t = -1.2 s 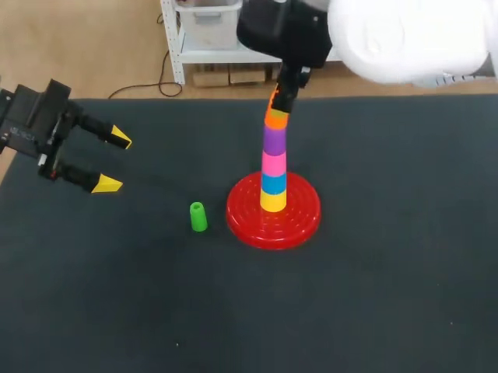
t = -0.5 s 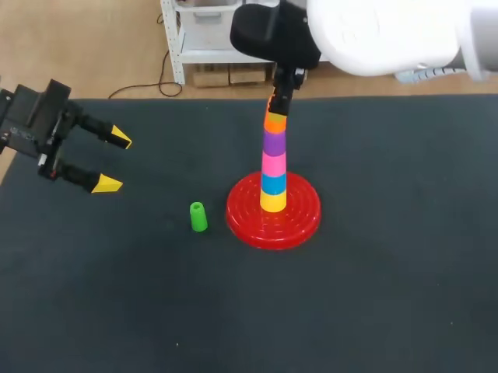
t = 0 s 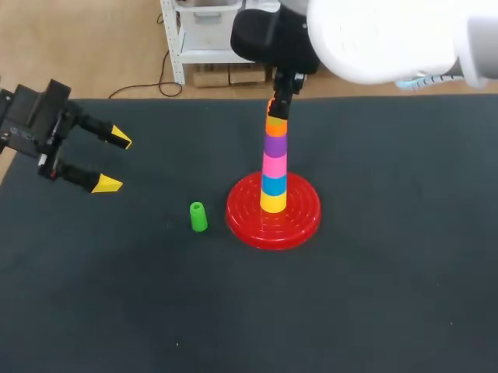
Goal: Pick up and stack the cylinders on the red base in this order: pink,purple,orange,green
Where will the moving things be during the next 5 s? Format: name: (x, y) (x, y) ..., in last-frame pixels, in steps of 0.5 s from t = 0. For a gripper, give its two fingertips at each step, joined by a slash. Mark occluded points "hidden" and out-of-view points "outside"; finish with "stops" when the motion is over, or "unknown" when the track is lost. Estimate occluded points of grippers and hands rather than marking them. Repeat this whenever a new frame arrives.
robot's right gripper: (275, 122)/(278, 109) (270, 124)/(277, 96) (258, 115)/(262, 66) (241, 183)/(233, 133) (218, 203)/(216, 159) (205, 221)/(203, 179) (199, 225)/(199, 184) (197, 226)/(200, 188) (200, 229)/(204, 193) (199, 231)/(202, 196) (201, 220)/(202, 209)

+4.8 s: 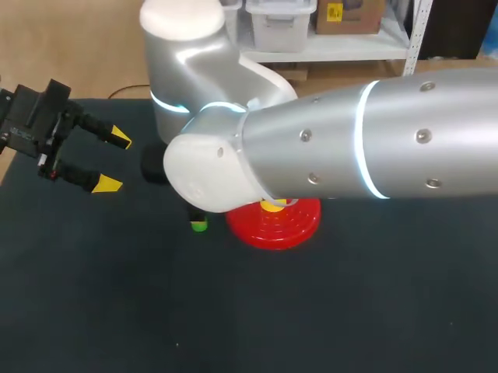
green cylinder: (198, 217) (198, 217) (198, 175) (208, 105) (247, 44) (264, 58) (278, 70) (279, 77) (279, 83) (276, 86) (275, 89)
robot's right gripper: (200, 223)/(202, 204) (202, 219)/(203, 209) (200, 181)/(201, 170) (209, 112)/(209, 100) (249, 48)/(250, 33) (279, 51)/(278, 37) (285, 73)/(284, 60) (286, 84)/(286, 73) (283, 87)/(283, 75) (280, 89)/(279, 79) (280, 93)/(279, 82)

